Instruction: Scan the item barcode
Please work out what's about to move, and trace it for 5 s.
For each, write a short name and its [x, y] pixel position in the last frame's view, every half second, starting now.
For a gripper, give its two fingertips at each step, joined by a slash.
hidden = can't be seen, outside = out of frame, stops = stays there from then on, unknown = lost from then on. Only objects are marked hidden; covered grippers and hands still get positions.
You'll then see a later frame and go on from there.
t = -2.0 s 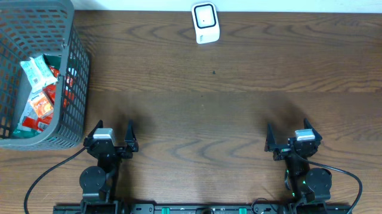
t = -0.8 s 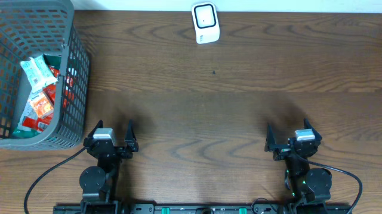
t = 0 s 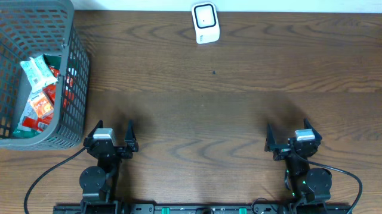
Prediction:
robot's left gripper: [103, 121]/[130, 121] [103, 121]/[130, 121] [103, 121]/[130, 121] [103, 121]/[130, 121] [103, 121]/[130, 121] [103, 121]/[130, 121] [106, 130]/[133, 130] [85, 136]/[118, 133] [72, 79]/[102, 71] [12, 99]/[37, 75] [2, 104]/[27, 78]

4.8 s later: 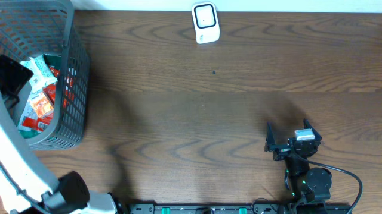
robot's left gripper: outside/[21, 80] [12, 104]/[36, 81] [23, 105]/[41, 90] [28, 105]/[45, 91] [23, 112]/[39, 93] [24, 111]/[37, 94] [38, 100]/[51, 87] [35, 102]/[48, 89] [29, 113]/[40, 98] [40, 112]/[45, 105] [42, 109]/[42, 108]

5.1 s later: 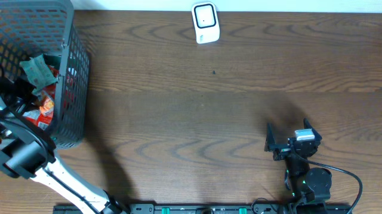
small orange tissue pack: [46, 103] [9, 78] hidden hidden [207, 92] [213, 100] [215, 102] [215, 103] [212, 100] [211, 99] [208, 101]
robot's left gripper: [40, 106]/[41, 105] [3, 81]/[4, 80] [82, 65]/[84, 64] [175, 79]/[176, 79] [207, 94]/[208, 94] [213, 102]/[214, 102] [215, 104]/[216, 105] [215, 105]/[216, 105] [213, 100]/[213, 101] [212, 100]/[213, 100] [212, 102]/[217, 105]

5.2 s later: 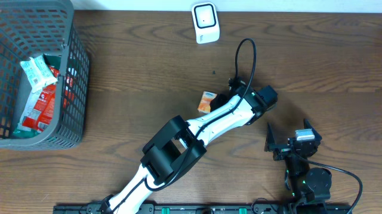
small orange tissue pack: [207, 102] [208, 103] [208, 103] [208, 103] [208, 103] [208, 103] [204, 100] hidden [195, 101] [196, 102] hidden
robot's left gripper: [211, 102]/[218, 106] [204, 99]/[212, 104] [193, 87]/[206, 89] [196, 103]/[208, 104] [199, 102]/[207, 103] [203, 104]/[204, 104] [197, 95]/[198, 95] [195, 100]/[196, 100] [192, 102]/[193, 103] [192, 104]/[198, 107] [195, 99]/[210, 105]

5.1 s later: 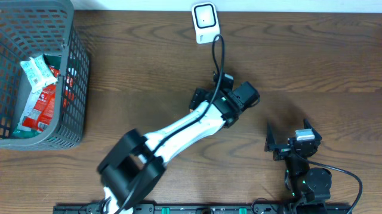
small orange tissue pack: hidden hidden [198, 105] [198, 105] [203, 102] [211, 97] [222, 102] [224, 104] stops
robot's left gripper: [194, 94]/[214, 101] [185, 89]/[208, 92] [190, 102]/[209, 106] [191, 101]/[206, 104] [196, 101]/[204, 103] [208, 95]/[215, 95] [218, 100]/[226, 100] [217, 103]/[228, 104] [212, 104]/[232, 104] [201, 93]/[223, 93] [174, 89]/[201, 87]

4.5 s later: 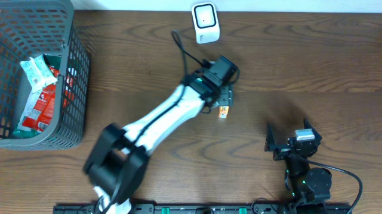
red snack packet: [43, 108] [43, 108] [43, 108] [43, 108] [43, 108] [43, 108] [43, 108] [43, 108] [43, 106] [42, 105] [22, 89]
robot's left gripper: [203, 94]/[224, 94] [177, 89]/[203, 88] [120, 90]/[146, 81] [47, 95]/[68, 73] [11, 112]/[25, 85] [19, 131]/[34, 103] [25, 132]/[40, 107] [27, 130]/[41, 104] [36, 130]/[50, 107] [45, 118]/[47, 116] [20, 101]/[21, 99]

